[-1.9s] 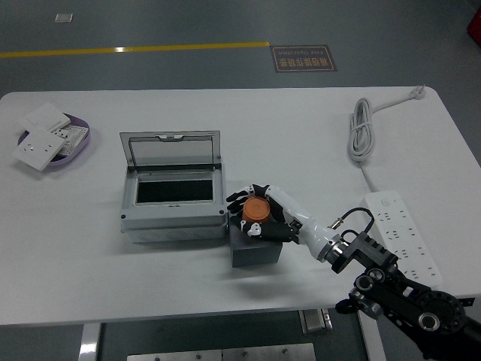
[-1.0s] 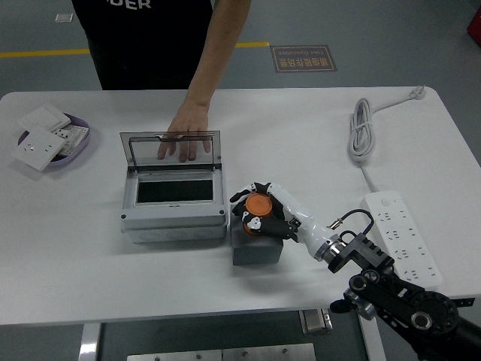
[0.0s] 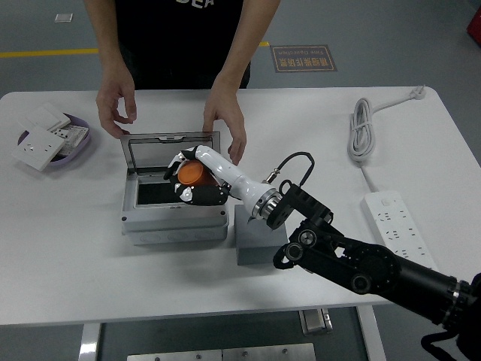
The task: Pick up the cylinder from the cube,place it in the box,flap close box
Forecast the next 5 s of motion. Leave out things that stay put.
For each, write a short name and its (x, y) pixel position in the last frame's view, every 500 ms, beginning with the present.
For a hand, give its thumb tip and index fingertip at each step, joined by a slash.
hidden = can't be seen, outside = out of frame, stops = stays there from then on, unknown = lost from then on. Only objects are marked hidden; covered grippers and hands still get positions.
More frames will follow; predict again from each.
orange cylinder: (196, 176) (167, 180) (178, 181) (179, 179) (172, 187) (172, 196) stops
white and black robot hand: (174, 183)/(165, 178) (148, 196)/(138, 180) (162, 196)/(152, 180) (161, 190)/(149, 177) (153, 202)/(143, 171) (147, 195)/(140, 154) (165, 149)/(165, 108) (163, 154)/(162, 115) (161, 168)/(158, 129) (164, 174)/(161, 134) (169, 178)/(166, 139)
human hand on the left: (132, 120)/(128, 135) (141, 153)/(125, 171) (141, 159)/(125, 172) stops
human hand on the right: (207, 135)/(233, 162) (203, 154)/(225, 163) (205, 153)/(226, 163) (206, 153)/(226, 163) (206, 153)/(226, 163) (205, 154)/(226, 163) (203, 157)/(224, 166) stops

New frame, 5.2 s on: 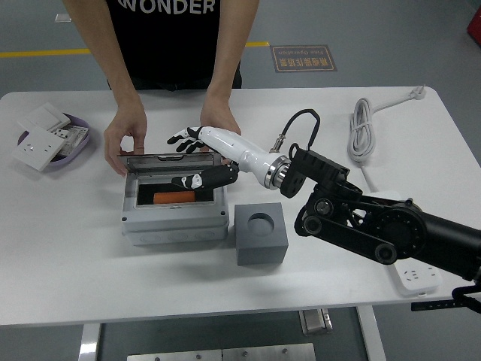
white and black robot hand: (171, 180)/(168, 142) (185, 184)/(182, 148) (185, 189)/(182, 158) (185, 192)/(179, 167) (223, 152)/(217, 135) (298, 120)/(299, 101) (394, 103)/(399, 87) (394, 110)/(402, 91) (379, 113)/(385, 98) (384, 108)/(393, 91) (393, 102)/(406, 83)
human hand on the left: (139, 158)/(125, 174) (140, 160)/(125, 176) (143, 162)/(126, 180) (143, 162)/(125, 185) (106, 73)/(100, 95) (8, 57)/(15, 66) outside outside outside outside outside
human hand on the right: (204, 156)/(225, 167) (205, 157)/(224, 169) (207, 159)/(225, 174) (205, 158)/(225, 179) (188, 107)/(199, 114) outside outside outside outside outside outside

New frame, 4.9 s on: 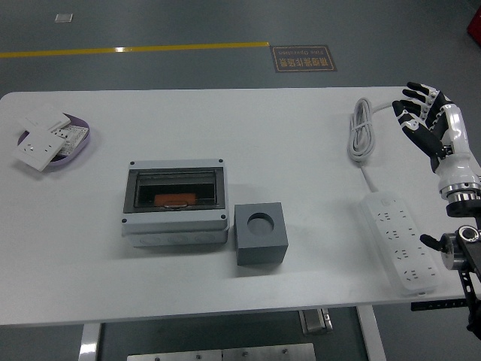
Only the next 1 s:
white and black robot hand: (394, 103)/(407, 84) (386, 96)/(401, 73) (388, 89)/(402, 67)

